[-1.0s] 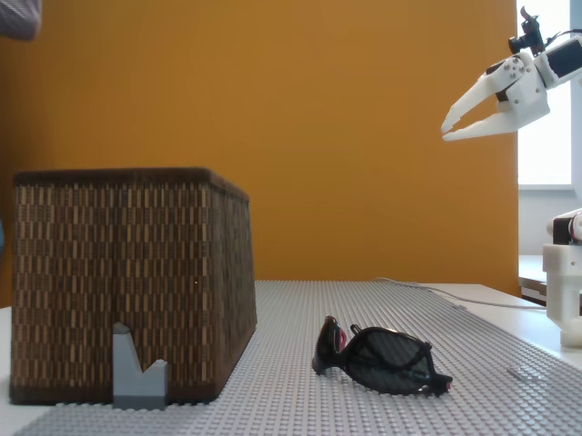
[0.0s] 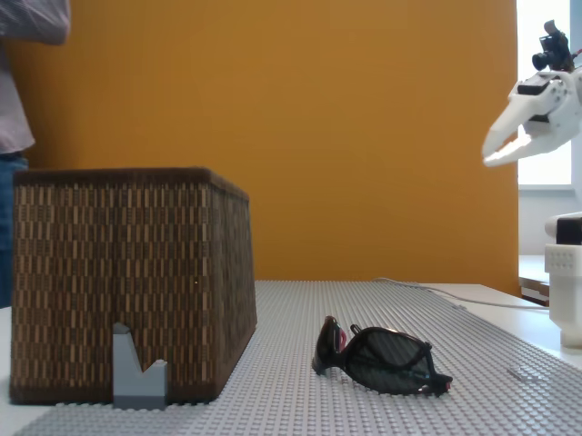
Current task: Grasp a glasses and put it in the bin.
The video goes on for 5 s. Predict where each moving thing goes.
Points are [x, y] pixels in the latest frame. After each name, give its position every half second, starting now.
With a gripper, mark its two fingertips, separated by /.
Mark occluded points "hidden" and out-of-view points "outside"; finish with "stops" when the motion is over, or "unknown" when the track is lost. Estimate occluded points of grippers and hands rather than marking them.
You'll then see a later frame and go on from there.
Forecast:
black sunglasses: [379, 358] [379, 358] [379, 358] [379, 358] [379, 358] [371, 345] [350, 312] [312, 182] [250, 64] hidden hidden
gripper: [483, 162]/[483, 162] [482, 194]/[468, 173] [449, 239]/[440, 230] [439, 291]/[413, 275] [427, 327]/[397, 314] [383, 355]/[379, 354] [354, 312]/[354, 312] [328, 125]/[327, 125] outside [222, 34]/[222, 34] [198, 80]/[203, 16]

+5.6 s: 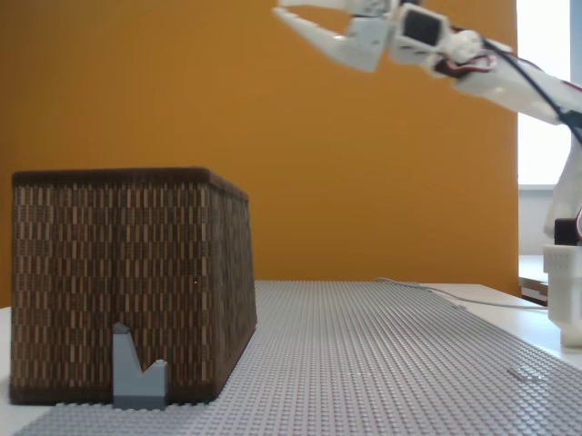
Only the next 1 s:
gripper: [278, 2]/[278, 2] [392, 28]/[392, 28] [430, 151]/[430, 151]

